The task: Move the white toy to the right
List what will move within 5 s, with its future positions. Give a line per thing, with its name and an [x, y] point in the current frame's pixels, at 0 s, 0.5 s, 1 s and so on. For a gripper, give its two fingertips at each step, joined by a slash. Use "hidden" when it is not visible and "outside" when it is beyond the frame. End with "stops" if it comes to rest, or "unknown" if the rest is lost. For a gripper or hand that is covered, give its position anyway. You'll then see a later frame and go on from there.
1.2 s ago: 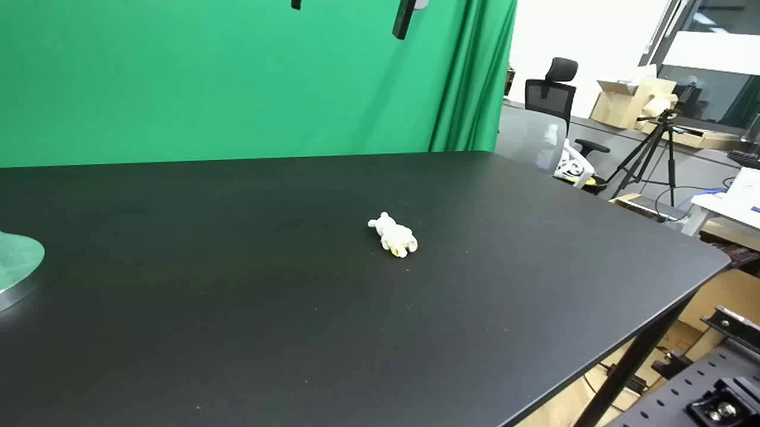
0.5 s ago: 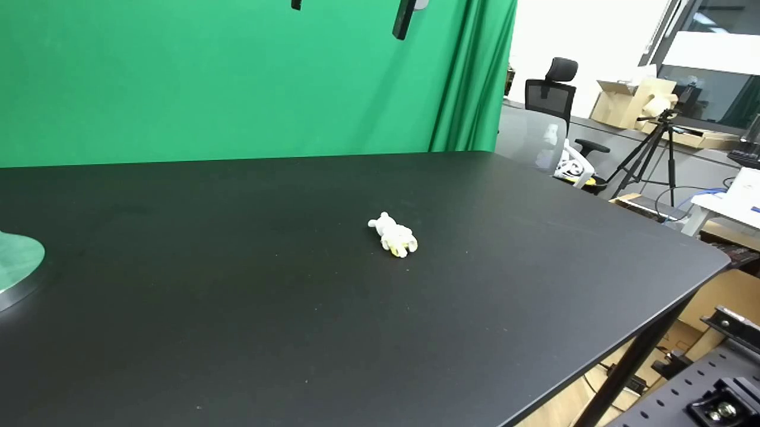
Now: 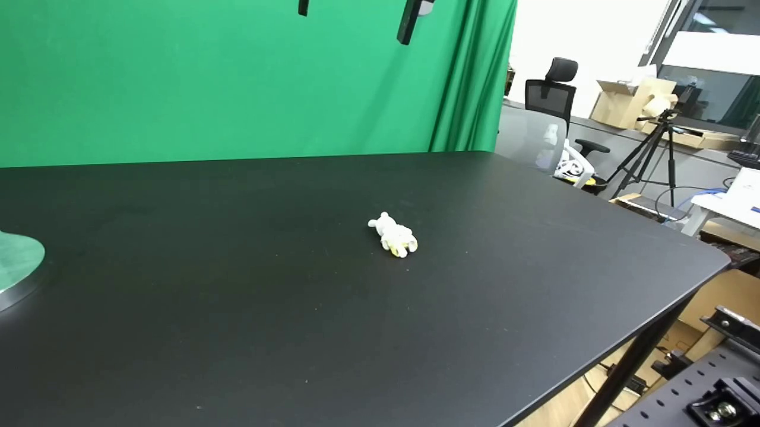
white plush toy: [394, 235] [394, 235] [394, 235] [394, 235] [394, 235] [394, 235] [393, 233] [392, 229] [390, 225] [419, 216] [459, 207]
black two-finger gripper: [303, 14]/[404, 43] [351, 71]/[427, 87] [375, 109]/[434, 113] [381, 129]/[434, 127] [382, 166]/[433, 160] [384, 203]/[432, 193] [384, 223]/[425, 211] [382, 226]/[412, 216] [380, 230]/[400, 221] [409, 223]/[426, 215] [448, 214]/[464, 207]

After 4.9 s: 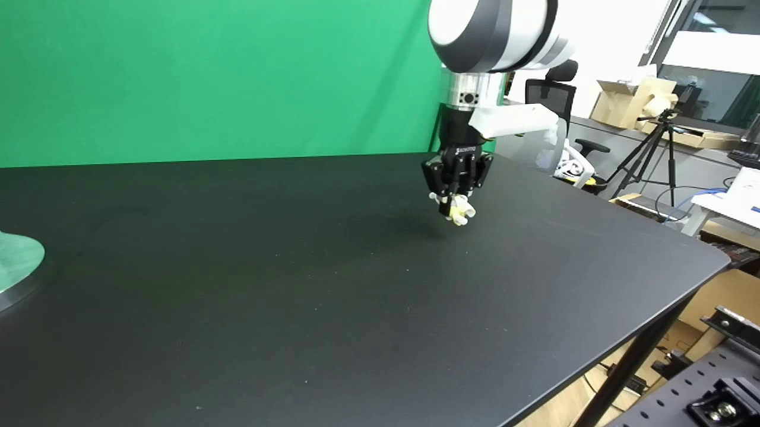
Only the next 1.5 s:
white plush toy: [455, 206] [487, 212] [490, 214] [490, 221]
black two-finger gripper: [444, 213]/[460, 206] [476, 219]/[492, 211] [482, 221]/[496, 212] [470, 217]/[496, 207]

